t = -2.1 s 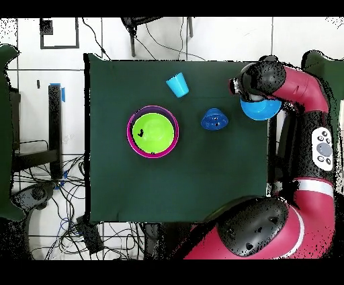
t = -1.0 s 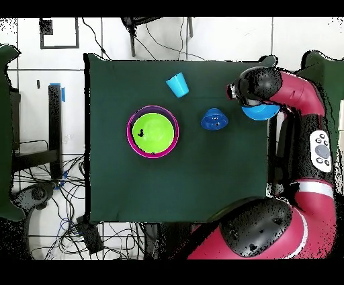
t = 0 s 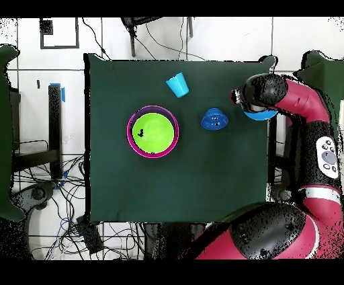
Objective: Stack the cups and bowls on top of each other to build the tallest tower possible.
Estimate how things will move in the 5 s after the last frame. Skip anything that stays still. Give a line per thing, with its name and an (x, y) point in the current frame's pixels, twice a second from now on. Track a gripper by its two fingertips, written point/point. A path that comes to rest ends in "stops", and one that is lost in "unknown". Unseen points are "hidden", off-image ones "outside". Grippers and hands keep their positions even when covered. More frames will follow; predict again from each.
light blue bowl: (261, 101) (261, 101) (261, 101) (261, 101) (261, 101) (259, 99) (258, 96) (257, 97) (250, 100) (237, 98) (227, 93)
gripper: (235, 97)/(245, 95) (238, 100)/(249, 98) (237, 97)/(247, 94) (235, 98)/(245, 95) (235, 98)/(245, 96) (234, 99)/(243, 97) (239, 98)/(239, 98) (239, 98)/(239, 98) (235, 105)/(235, 105) (220, 102)/(220, 102) (209, 96)/(209, 96)

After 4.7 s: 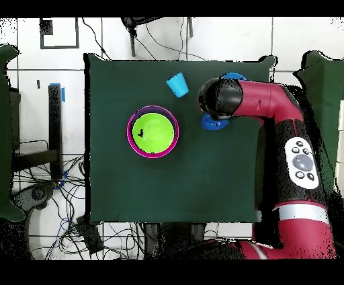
light blue bowl: (232, 95) (224, 92) (220, 96) (216, 106) (210, 117) (202, 124) (196, 126) hidden hidden (175, 136) (168, 140)
gripper: (214, 99)/(214, 99) (205, 96)/(205, 96) (200, 101)/(200, 101) (191, 113)/(191, 113) (185, 121)/(185, 121) (179, 126)/(179, 126) (169, 129)/(169, 129) (163, 132)/(163, 132) (160, 132)/(160, 132) (158, 135)/(158, 135) (149, 139)/(149, 139)

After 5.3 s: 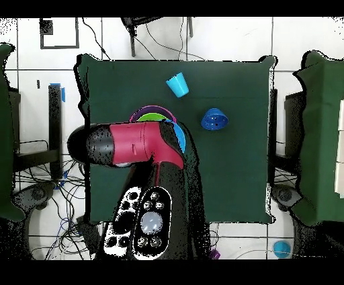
light blue bowl: (162, 142) (162, 144) (164, 145) (163, 146) (161, 145) (157, 140) (155, 135) stops
gripper: (143, 140)/(143, 140) (145, 140)/(145, 140) (147, 141)/(147, 141) (145, 142)/(145, 142) (143, 140)/(143, 140) (139, 135)/(139, 135) (137, 131)/(137, 131) (132, 133)/(132, 133) (127, 135)/(138, 137) (130, 138)/(140, 140) (133, 131)/(144, 134)

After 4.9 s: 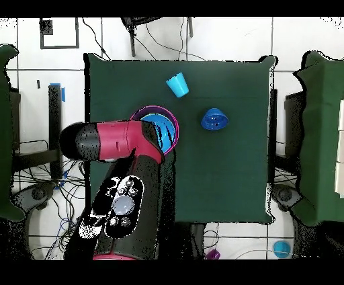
gripper: (129, 135)/(140, 137) (151, 122)/(162, 126) (182, 104)/(193, 110) (188, 100)/(199, 104) (187, 104)/(198, 108) (191, 103)/(202, 107) (204, 97)/(215, 102) (206, 102)/(216, 106) (200, 105)/(210, 109) (196, 103)/(206, 108) (195, 104)/(204, 108)

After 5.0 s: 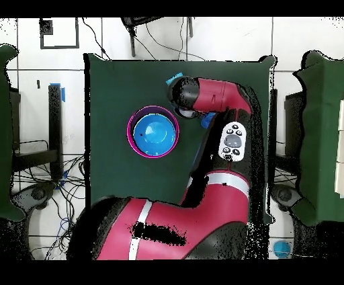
dark blue cup: (214, 119) (214, 119) (214, 119) (214, 119) (214, 119) (214, 119) (214, 119) (214, 119) (214, 119) (214, 115) (216, 109)
gripper: (195, 104)/(204, 108) (195, 105)/(205, 109) (200, 104)/(210, 108) (204, 105)/(213, 110) (205, 108)/(215, 112) (203, 112)/(213, 116) (201, 117)/(211, 121) (200, 120)/(209, 124) (203, 115)/(212, 119) (204, 105)/(213, 109) (207, 98)/(211, 100)

